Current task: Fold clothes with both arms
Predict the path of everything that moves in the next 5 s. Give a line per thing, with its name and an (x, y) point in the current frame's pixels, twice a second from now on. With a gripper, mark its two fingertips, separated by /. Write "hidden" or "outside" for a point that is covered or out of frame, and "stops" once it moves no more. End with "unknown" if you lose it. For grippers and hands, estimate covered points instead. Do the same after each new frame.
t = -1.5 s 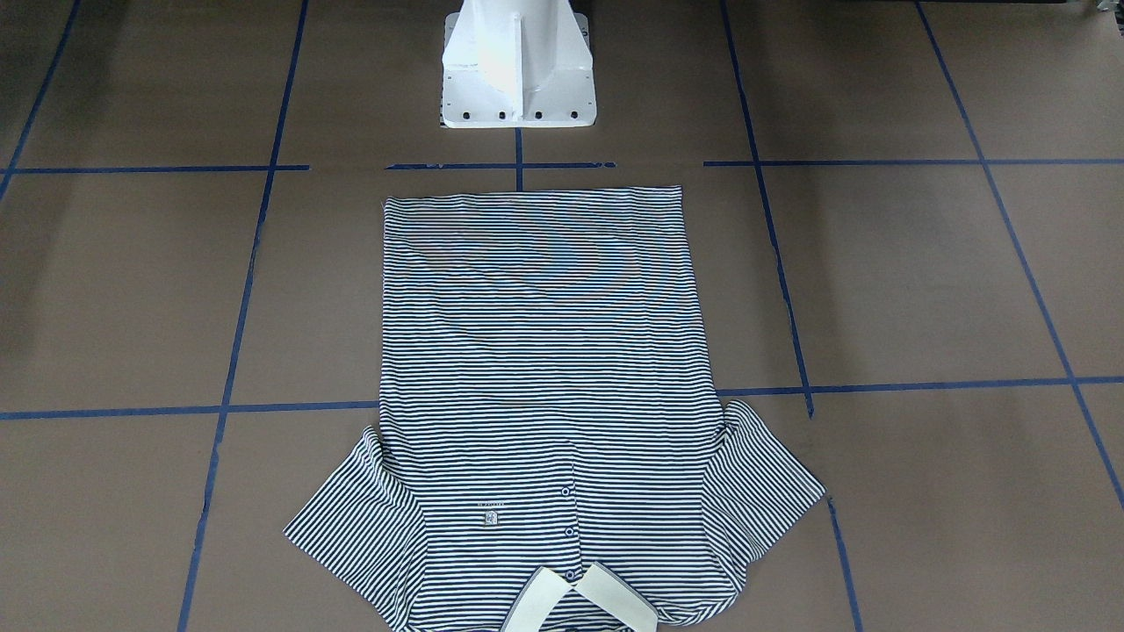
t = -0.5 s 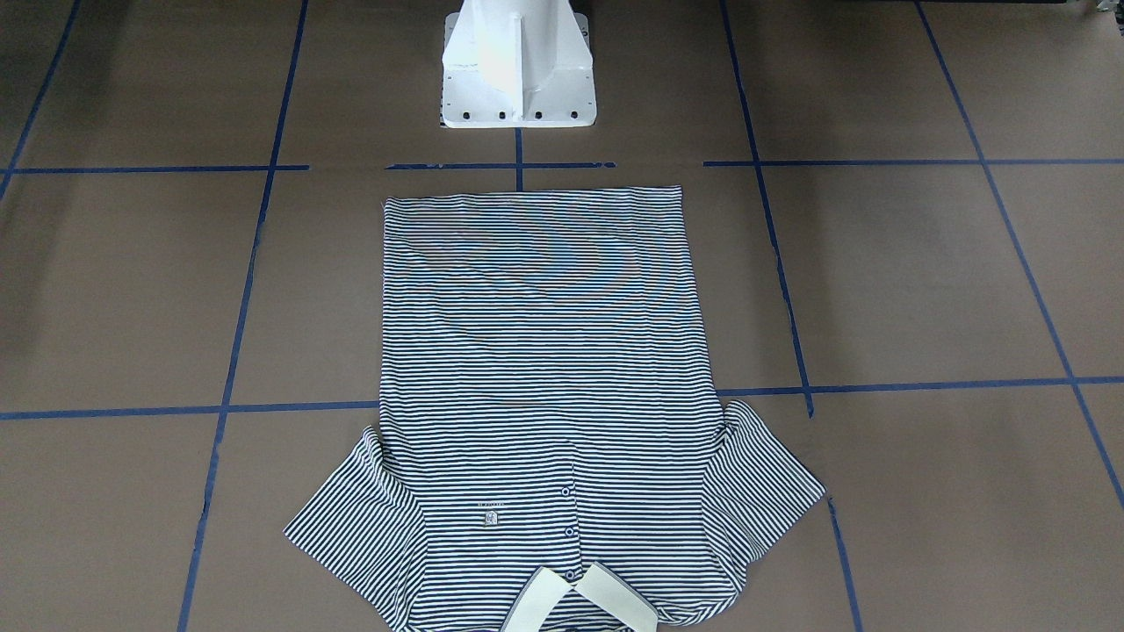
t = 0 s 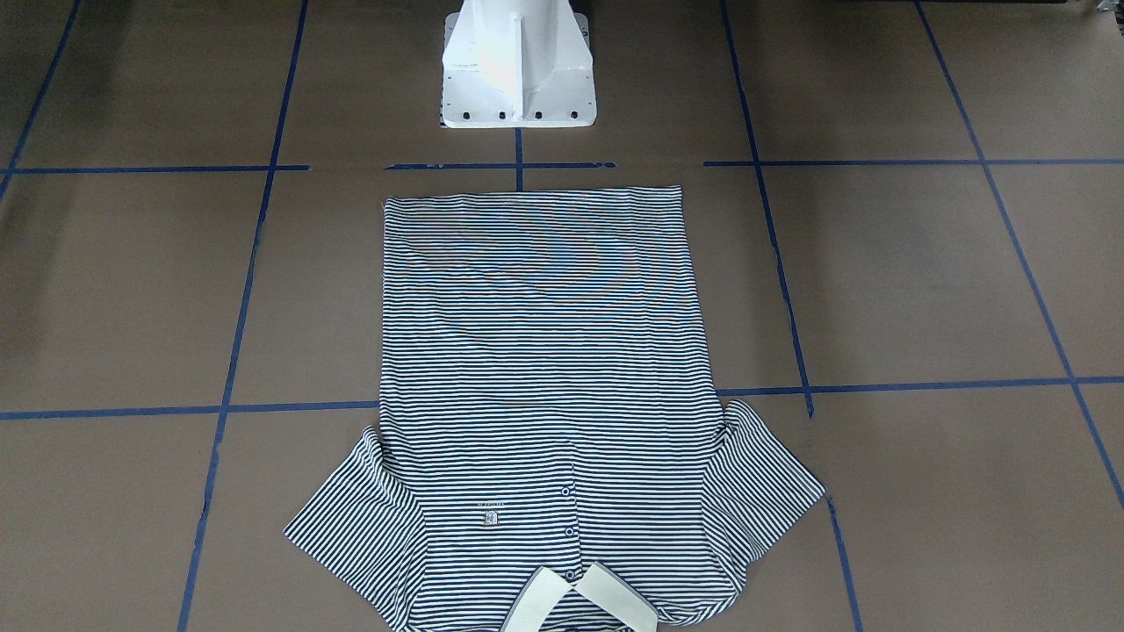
robot's left gripper: outside outside outside/(1116, 353) outside/(1087, 355) stops
robot's right gripper: outside outside outside (102, 428)/(16, 452) (242, 481)/(173, 494) (312, 509)/(267, 514) (307, 527)/(267, 530) (305, 532)/(272, 534) (309, 534)/(279, 536) (294, 534)/(293, 534) (310, 523)/(310, 523)

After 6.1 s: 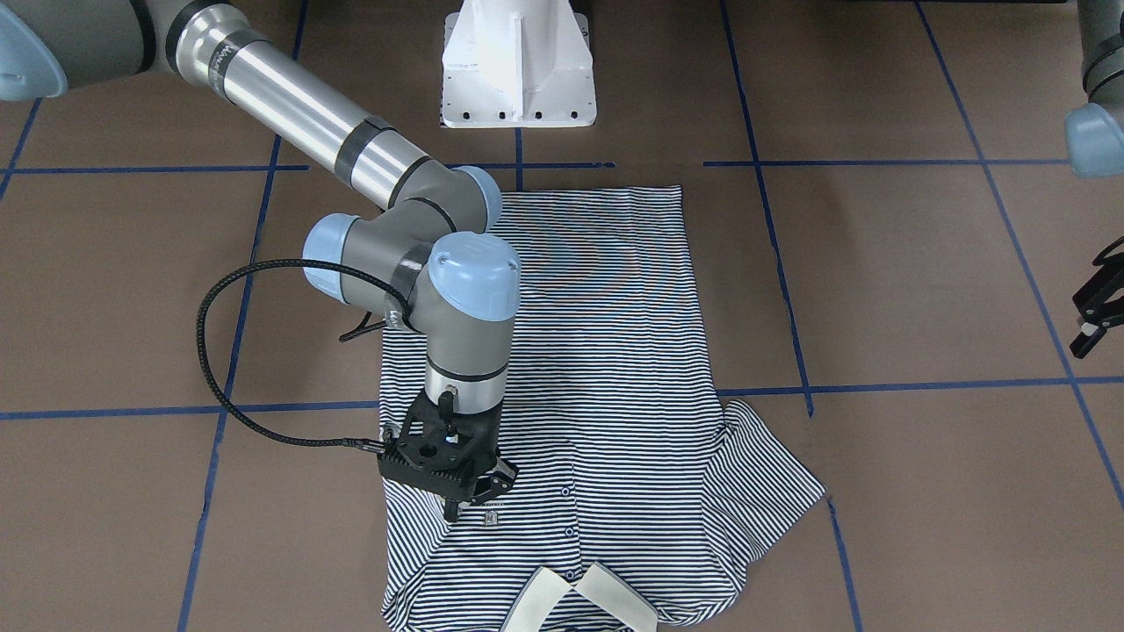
robot's left gripper: outside/(1079, 356) outside/(1076, 355) outside/(1038, 365) (974, 409)/(903, 371) (861, 444)/(802, 431) (829, 480)/(788, 478) (839, 499)/(802, 499) (840, 500)/(806, 500) (835, 498)/(804, 497) (830, 495)/(801, 495) (811, 496)/(810, 495)
robot's right gripper: (472, 504)/(472, 504) (493, 495)/(484, 492) (491, 513)/(426, 509) (363, 508)/(275, 518) (269, 479)/(179, 497) (259, 479)/(170, 495) stops

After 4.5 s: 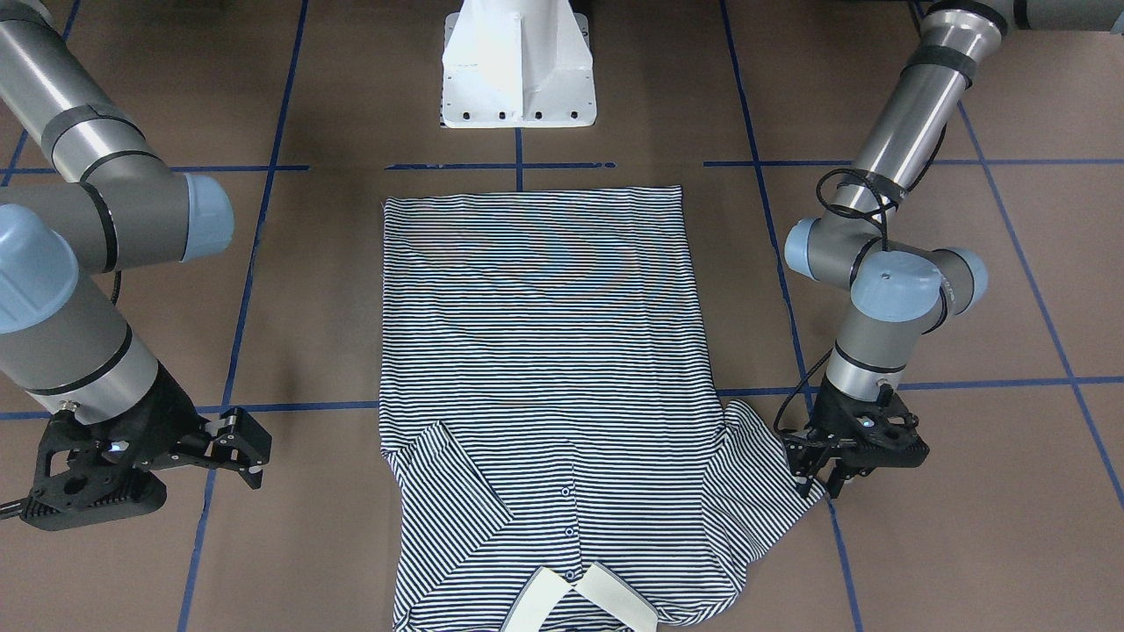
robot's left gripper: (829, 495)/(801, 495) (810, 496)/(808, 495) (763, 495)/(762, 495) (662, 500)/(661, 500) (639, 494)/(625, 495) (659, 431)/(592, 423) (689, 323)/(622, 308) (708, 237)/(650, 220) (723, 214)/(672, 204) (697, 203)/(667, 199) (688, 198)/(665, 196)
robot's right gripper: (257, 480)/(168, 496) (258, 480)/(169, 496) (260, 479)/(172, 495) (268, 477)/(180, 493) (275, 475)/(187, 491) (334, 420)/(254, 428) (390, 280)/(324, 283) (418, 205)/(357, 202) stops

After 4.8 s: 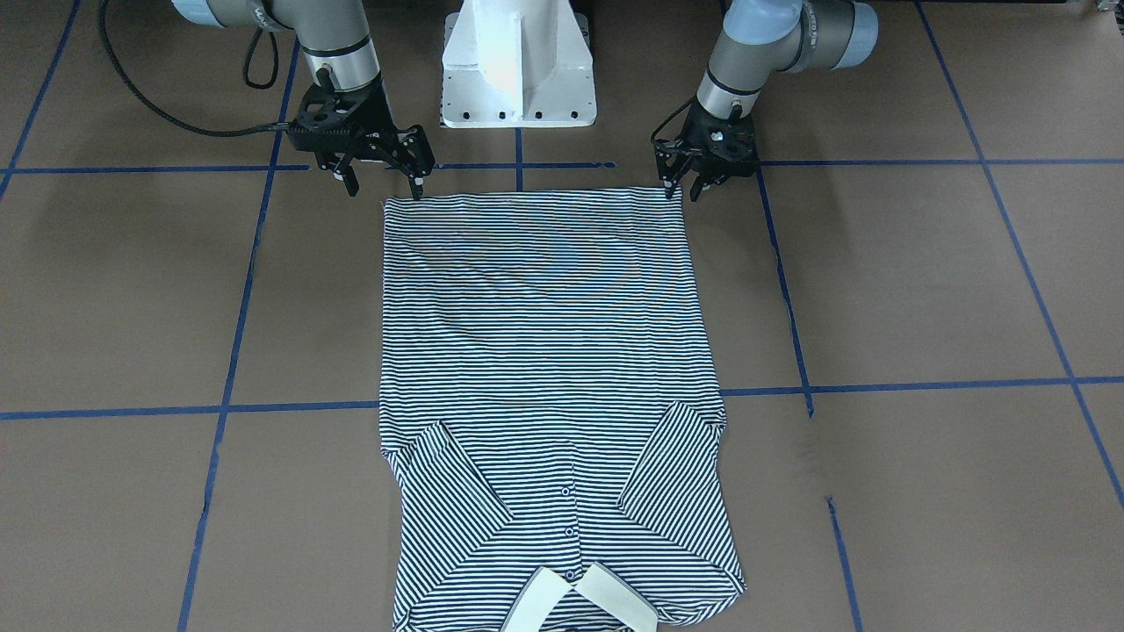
striped polo shirt: (555, 416) (555, 416) (555, 416) (555, 416) (555, 416) (555, 416) (555, 416) (555, 416) (555, 416) (552, 405) (536, 348)
robot's left gripper: (689, 199)/(666, 197) (686, 196)/(664, 194) (684, 196)/(664, 194) (670, 196)/(669, 196) (667, 193)/(666, 193) (656, 191)/(655, 191) (648, 188)/(647, 188) (648, 188)/(647, 188) (649, 188)/(648, 188) (648, 187)/(647, 187) (649, 139)/(647, 139)
robot's right gripper: (417, 197)/(359, 194) (417, 197)/(359, 194) (417, 198)/(358, 194) (417, 198)/(358, 195) (419, 199)/(365, 195) (404, 201)/(366, 196) (401, 201)/(371, 197) (401, 204)/(376, 200) (396, 204)/(383, 203) (390, 203)/(389, 203) (374, 147)/(374, 147)

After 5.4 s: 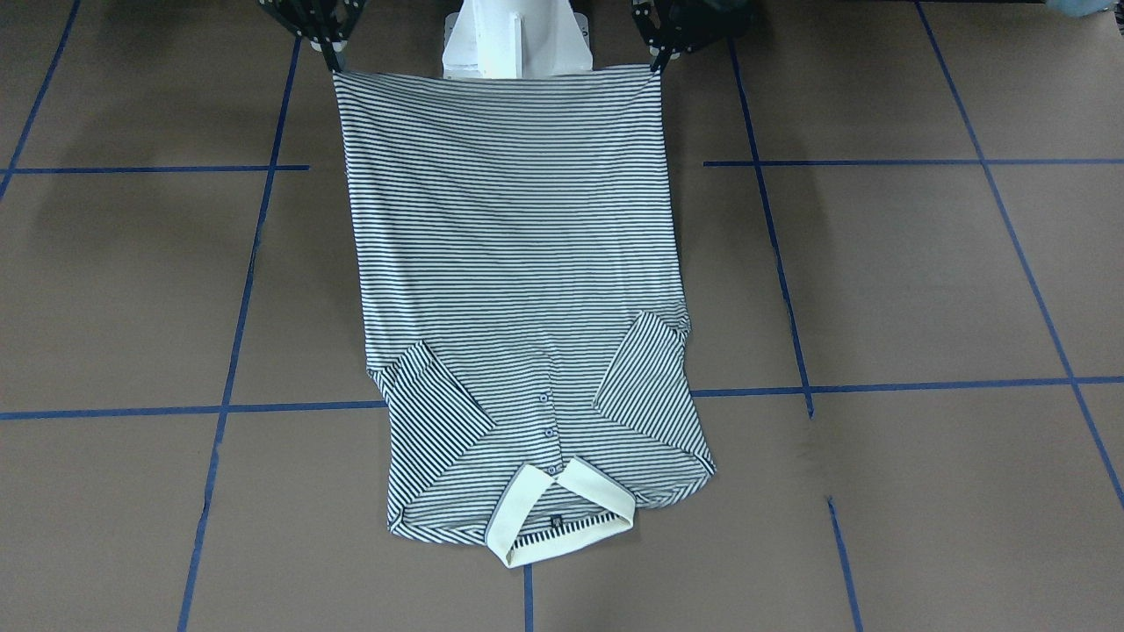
striped polo shirt: (525, 307) (523, 301) (523, 317) (524, 348) (525, 374) stops
robot's left gripper: (657, 54)/(656, 54) (664, 95)/(663, 95) (688, 196)/(687, 196) (701, 278)/(699, 278) (721, 372)/(720, 372) (723, 403)/(722, 403) (737, 406)/(699, 402) (760, 357)/(692, 346) (711, 284)/(661, 277) (677, 273)/(654, 271) (670, 267)/(649, 266)
robot's right gripper: (330, 48)/(330, 48) (337, 68)/(337, 68) (345, 198)/(345, 198) (336, 342)/(335, 342) (347, 427)/(347, 427) (346, 450)/(346, 449) (363, 459)/(331, 456) (304, 444)/(229, 453) (278, 427)/(200, 440) stops

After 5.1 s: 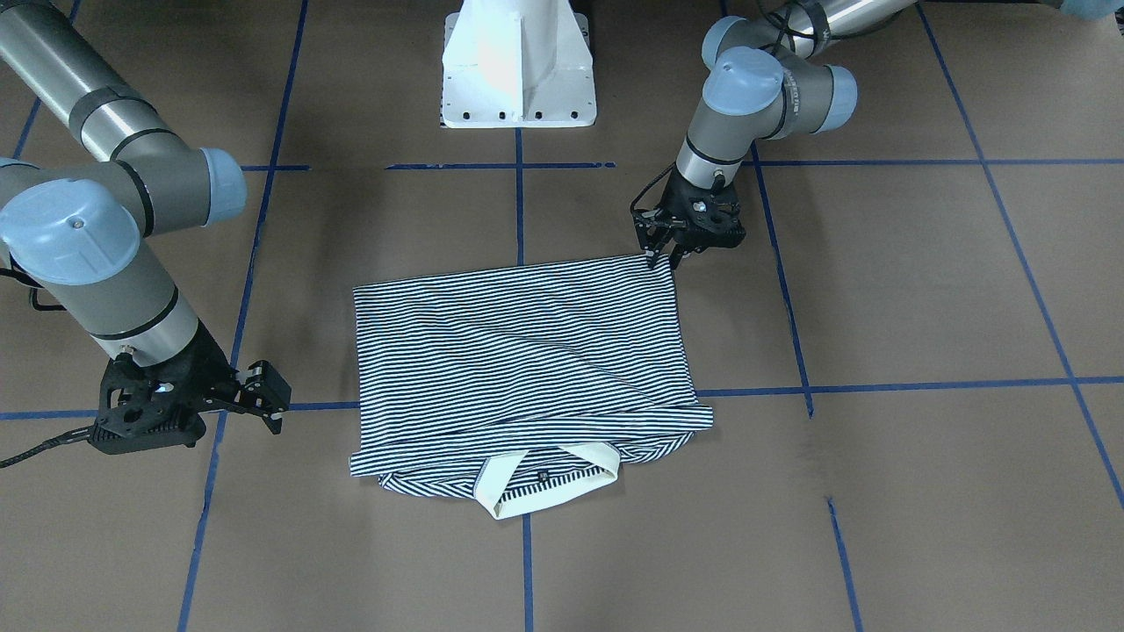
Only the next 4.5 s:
striped polo shirt: (525, 377) (525, 377) (539, 386) (578, 412) (618, 437) (645, 455) stops
robot's left gripper: (669, 266)/(648, 265) (659, 265)/(658, 265) (705, 302)/(704, 301) (785, 399)/(784, 399) (822, 515)/(821, 515) (874, 541)/(838, 538) (906, 539)/(827, 524) stops
robot's right gripper: (277, 428)/(199, 440) (276, 428)/(199, 440) (277, 428)/(199, 440) (276, 428)/(199, 440) (276, 429)/(199, 439) (298, 428)/(225, 434) (423, 465)/(370, 455) (504, 476)/(465, 463) (516, 471)/(484, 459) (508, 468)/(495, 463)

